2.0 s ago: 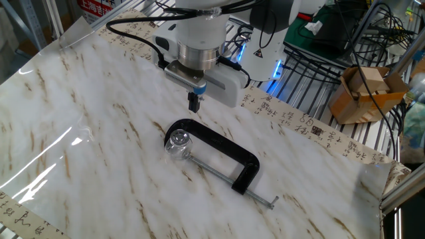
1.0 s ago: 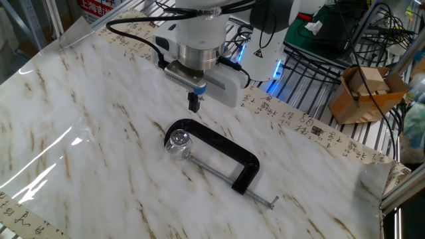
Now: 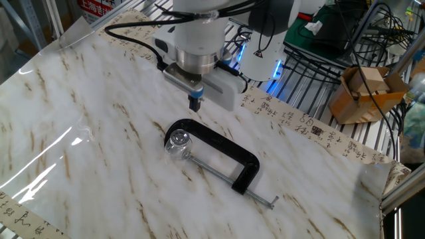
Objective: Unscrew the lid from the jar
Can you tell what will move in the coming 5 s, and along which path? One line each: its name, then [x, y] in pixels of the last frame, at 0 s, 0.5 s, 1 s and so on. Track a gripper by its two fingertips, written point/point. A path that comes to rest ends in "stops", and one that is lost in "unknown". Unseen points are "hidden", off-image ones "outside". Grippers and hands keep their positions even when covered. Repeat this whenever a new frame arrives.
gripper: [195, 109]/[195, 109] [188, 109]/[188, 109] [183, 115]/[183, 115] [183, 117]/[183, 117] [182, 118]/[182, 118] [182, 119]/[182, 119] [182, 119]/[182, 119] [183, 118]/[183, 118] [183, 119]/[183, 119] [183, 126]/[183, 126] [180, 134]/[180, 134]

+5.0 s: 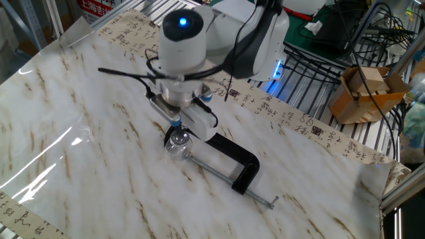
gripper: [180, 134]/[180, 134] [180, 135]/[180, 135] [182, 133]/[182, 133] [181, 133]/[181, 133] [181, 133]/[181, 133] [181, 133]/[181, 133] [181, 133]/[181, 133] [171, 125]/[192, 143] [172, 130]/[193, 148] [174, 129]/[191, 149] [176, 127]/[188, 150]

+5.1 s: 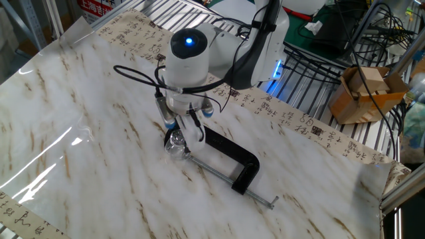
gripper: [178, 127]/[187, 150] [180, 127]/[185, 151] [183, 127]/[181, 151] [184, 127]/[181, 151] [186, 128]/[178, 151] [186, 128]/[178, 151] [186, 128]/[178, 151] [186, 136]/[176, 144] [186, 135]/[176, 145] [186, 135]/[176, 145] [190, 132]/[171, 149]

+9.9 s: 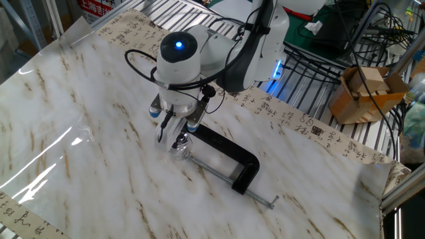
gripper: [183, 132]/[176, 145] [182, 132]/[176, 145] [181, 132]/[178, 146] [180, 132]/[179, 146] [178, 132]/[181, 146] [176, 132]/[183, 146] [176, 133]/[183, 146] stops

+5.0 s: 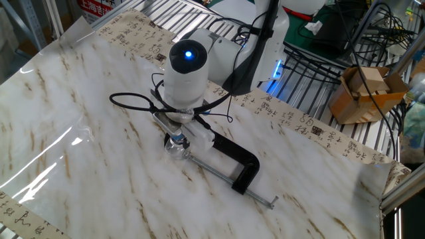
gripper: [174, 134]/[185, 145] [174, 134]/[185, 145] [173, 134]/[186, 146] [170, 127]/[188, 148] [173, 124]/[185, 147] [175, 123]/[183, 147] [178, 122]/[180, 147] [181, 123]/[177, 146] [184, 125]/[174, 146] [186, 128]/[170, 147] [188, 132]/[167, 148]

